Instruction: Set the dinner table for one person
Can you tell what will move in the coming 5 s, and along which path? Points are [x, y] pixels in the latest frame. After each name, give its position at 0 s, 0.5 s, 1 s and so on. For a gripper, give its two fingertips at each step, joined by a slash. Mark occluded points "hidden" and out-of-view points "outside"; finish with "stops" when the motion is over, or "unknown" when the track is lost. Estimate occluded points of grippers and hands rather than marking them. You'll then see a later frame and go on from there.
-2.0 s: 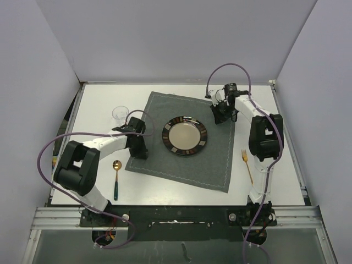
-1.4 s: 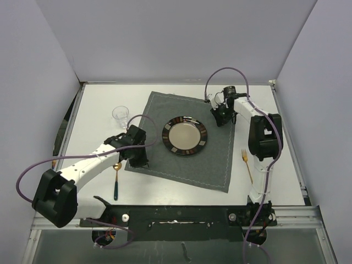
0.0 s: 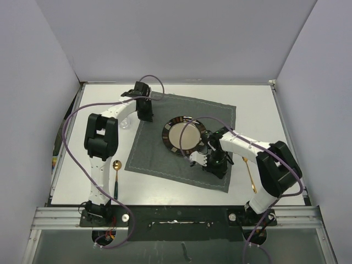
clear drinking glass: [122, 117] [122, 117] [122, 117] [122, 117] [122, 117] [118, 118] [114, 119] stops
robot's left gripper: [152, 121]/[152, 121] [155, 101]/[156, 101] [156, 107]/[156, 107] [149, 107]/[150, 107] [146, 110]/[147, 110] [143, 117]/[144, 117] [138, 106]/[154, 103] [160, 108]/[177, 108] [152, 158]/[161, 157] [156, 162]/[162, 161] [157, 164]/[163, 163]
robot's right gripper: [220, 178]/[220, 177] [221, 180]/[220, 179] [221, 180]/[221, 179] [233, 181]/[233, 180] [233, 162]/[233, 161] [230, 160]/[231, 159] [230, 149]/[230, 148] [218, 117]/[218, 116] [216, 107]/[217, 106] [216, 111]/[217, 110] [216, 111]/[217, 110]

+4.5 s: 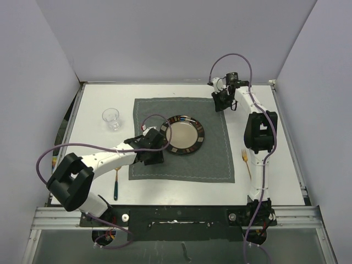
robot's left gripper: [156, 162]/[162, 161] [157, 164]/[164, 163] [165, 166]/[171, 165] [169, 172]/[175, 172] [169, 173]/[175, 172] [166, 171]/[172, 171] [152, 152]/[171, 152] [136, 161]/[157, 161] [131, 165]/[152, 164] [118, 159]/[140, 154] [113, 159]/[135, 154]
robot's right gripper: [216, 111]/[217, 110] [216, 111]/[217, 111] [219, 112]/[219, 112] [222, 113]/[223, 112] [219, 114]/[219, 113] [209, 111]/[210, 111] [210, 100]/[211, 99] [227, 132]/[228, 131] [222, 167]/[222, 166] [216, 179]/[215, 178] [216, 180]/[216, 178]

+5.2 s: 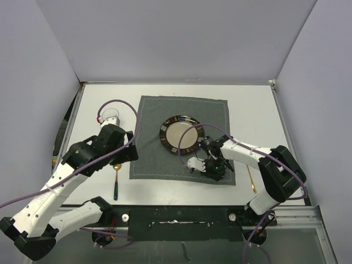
robot's left gripper: [114, 158]/[136, 154] [118, 157]/[139, 154] [124, 148]/[140, 147] [122, 160]/[138, 156] [124, 160]/[140, 157] [127, 158]/[143, 155] [129, 158]/[144, 154] [129, 161]/[144, 158] [129, 161]/[145, 158] [130, 163]/[145, 159] [132, 166]/[146, 162]
robot's right gripper: [217, 181]/[217, 180] [220, 180]/[220, 179] [219, 127]/[224, 123] [204, 130]/[207, 128] [202, 126]/[205, 124] [202, 130]/[205, 128] [202, 130]/[205, 128] [197, 132]/[199, 130] [194, 131]/[195, 131] [195, 130]/[196, 130] [211, 111]/[211, 110]

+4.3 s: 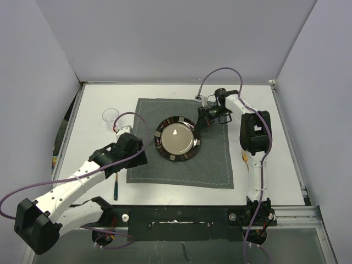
gray cloth placemat: [180, 143] [186, 141] [191, 139] [194, 138] [193, 140] [191, 142] [188, 143] stops
dark-rimmed dinner plate: [178, 139] [186, 136] [194, 133] [198, 132] [195, 136] [191, 138] [187, 139] stops
robot's left gripper: [130, 162]/[145, 159] [129, 166]/[144, 163] [136, 163]/[150, 160] [154, 166]/[166, 164] [144, 167]/[157, 166] [125, 158]/[139, 155] [125, 159]/[139, 156] [122, 160]/[141, 157] [145, 172]/[146, 171] [146, 183]/[147, 183] [150, 184]/[150, 184]
robot's right gripper: [195, 131]/[195, 131] [207, 117]/[207, 116] [211, 115]/[211, 115] [209, 116]/[210, 116] [204, 120]/[205, 120] [201, 123]/[202, 122] [185, 124]/[188, 120] [206, 117]/[211, 112] [226, 119]/[227, 118] stops

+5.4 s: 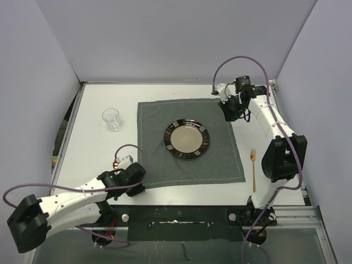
robot's left gripper: [143, 190]/[144, 190] [137, 191]/[138, 190] [147, 184]/[147, 184] [144, 185]/[144, 185] [143, 185]/[144, 185] [139, 187]/[139, 187] [148, 158]/[152, 157] [139, 140]/[143, 139] [143, 128]/[146, 126] [143, 125]/[146, 124] [146, 101]/[149, 101]
robot's right gripper: [226, 120]/[227, 119] [225, 120]/[226, 120] [225, 124]/[226, 123] [224, 125]/[225, 124] [227, 126]/[227, 125] [227, 129]/[227, 128] [229, 132]/[230, 131] [229, 147]/[230, 145] [237, 170]/[237, 169] [233, 176]/[233, 175] [228, 167]/[227, 166]

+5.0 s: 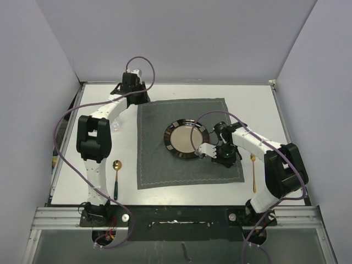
robot's left gripper: [146, 101]/[149, 100] [147, 112]/[150, 111] [145, 109]/[148, 108] [146, 106]/[149, 106] [147, 106]/[150, 105] [140, 108]/[155, 104] [147, 91]/[162, 88] [148, 149]/[155, 148] [149, 162]/[152, 161] [147, 164]/[151, 163] [145, 172]/[148, 171]
robot's right gripper: [228, 167]/[228, 166] [228, 168]/[228, 167] [225, 169]/[225, 168] [223, 170]/[223, 169] [222, 170]/[222, 169] [220, 166]/[220, 165] [231, 127]/[231, 126] [229, 100]/[230, 99] [218, 99]/[218, 99] [212, 112]/[213, 112] [213, 116]/[214, 116]

